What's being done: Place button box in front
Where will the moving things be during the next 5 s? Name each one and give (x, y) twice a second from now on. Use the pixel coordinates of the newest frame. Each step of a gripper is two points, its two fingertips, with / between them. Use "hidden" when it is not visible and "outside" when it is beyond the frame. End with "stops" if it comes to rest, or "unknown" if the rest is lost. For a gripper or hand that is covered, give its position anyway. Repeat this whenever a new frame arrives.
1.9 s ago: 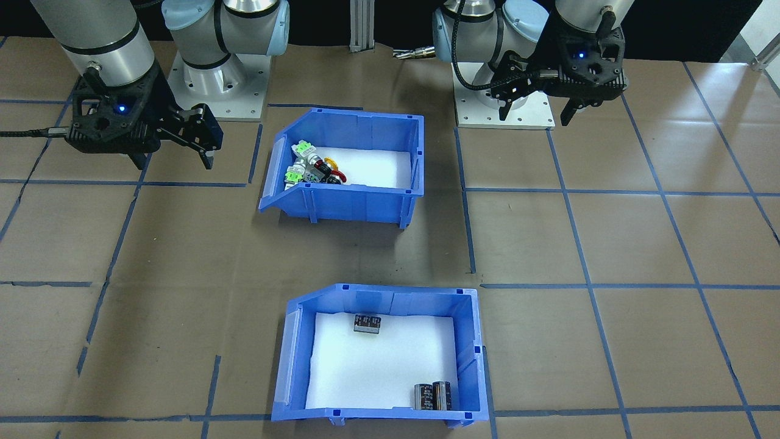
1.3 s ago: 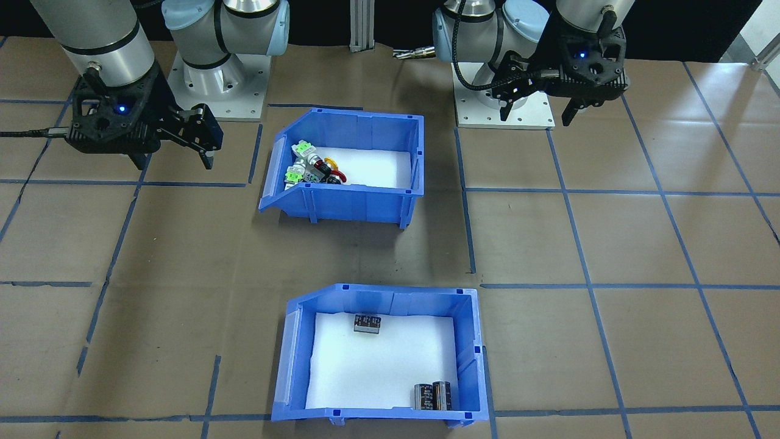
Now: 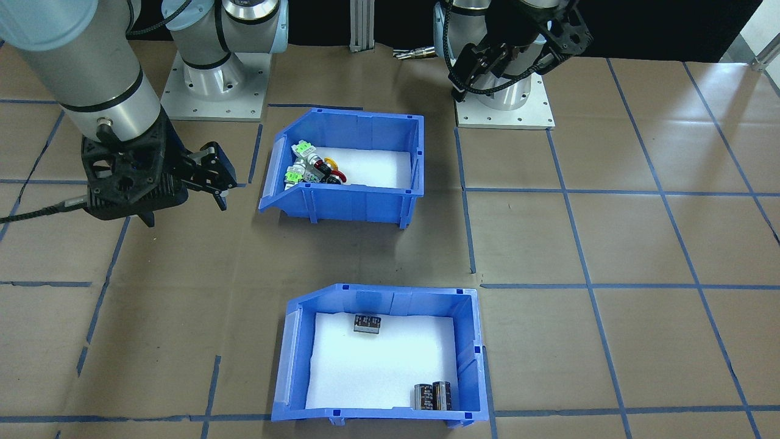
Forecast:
blue bin with colorful buttons: (346, 167) (346, 167) (346, 167) (346, 167) (346, 167) (346, 167) (346, 167) (347, 168) (365, 169) (399, 171) (421, 198)
blue bin with black capacitors: (381, 355) (381, 355) (381, 355) (381, 355) (381, 355) (381, 355) (381, 355) (383, 356) (355, 364) (293, 381) (224, 382)
left gripper: (224, 207)/(151, 226) (258, 244)/(220, 249) (292, 280)/(289, 272) (348, 304)/(358, 282) (397, 312)/(401, 285) (399, 317)/(402, 296) (400, 322)/(402, 308) (401, 321)/(402, 312) (369, 328)/(371, 320) (302, 348)/(306, 339) (223, 349)/(228, 341)
right gripper: (458, 99)/(497, 88) (434, 105)/(462, 93) (410, 110)/(427, 98) (393, 116)/(401, 101) (386, 121)/(389, 105) (382, 126)/(384, 113) (377, 130)/(379, 120) (376, 131)/(377, 124) (392, 131)/(393, 125) (423, 133)/(425, 127) (444, 160)/(447, 154)

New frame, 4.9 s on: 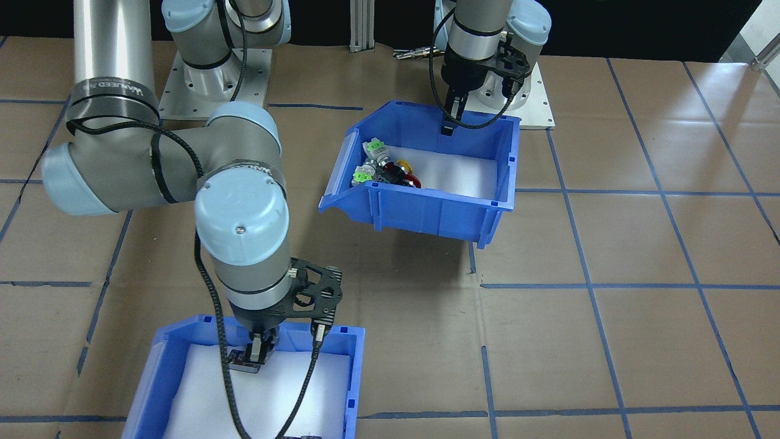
blue bin with colorful buttons: (424, 172) (412, 270) (399, 364) (377, 374) (356, 384) (346, 389) stops
blue bin with black capacitors: (247, 393) (158, 353) (73, 313) (71, 278) (69, 244) (87, 220) (120, 205) (160, 193) (214, 186) (260, 184) (292, 189)
left gripper: (253, 362)/(258, 354) (138, 313)/(143, 305) (30, 264)/(35, 257) (49, 228)/(49, 221) (67, 192)/(64, 185) (94, 169)/(90, 162) (128, 157)/(124, 150) (168, 147)/(165, 141) (222, 143)/(221, 137) (268, 143)/(268, 137) (300, 150)/(301, 144)
right gripper: (446, 134)/(448, 128) (440, 234)/(442, 227) (433, 330)/(435, 321) (409, 341)/(412, 332) (385, 352)/(388, 343) (403, 318)/(429, 309) (455, 247)/(523, 238) (493, 183)/(584, 176) (501, 133)/(573, 133) (506, 103)/(566, 107) (507, 105)/(567, 109)

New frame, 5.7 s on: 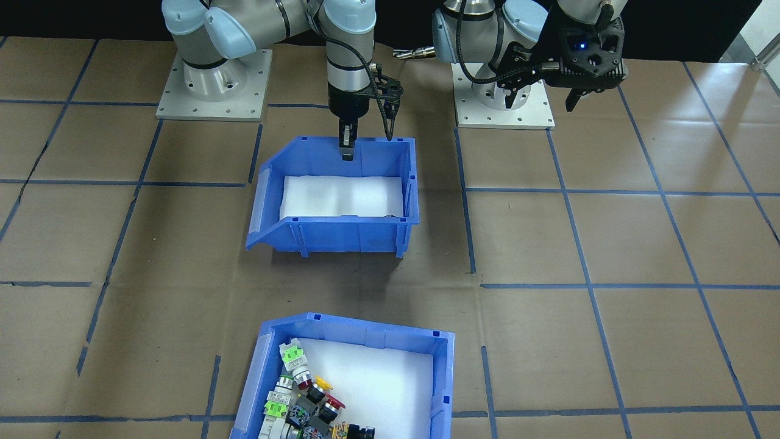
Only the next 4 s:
left gripper: (346, 160)/(347, 154) (346, 160)/(347, 154) (324, 159)/(334, 144) (299, 159)/(318, 133) (273, 162)/(285, 134) (244, 170)/(225, 152) (216, 178)/(165, 171) (197, 185)/(124, 183) (197, 188)/(124, 184)

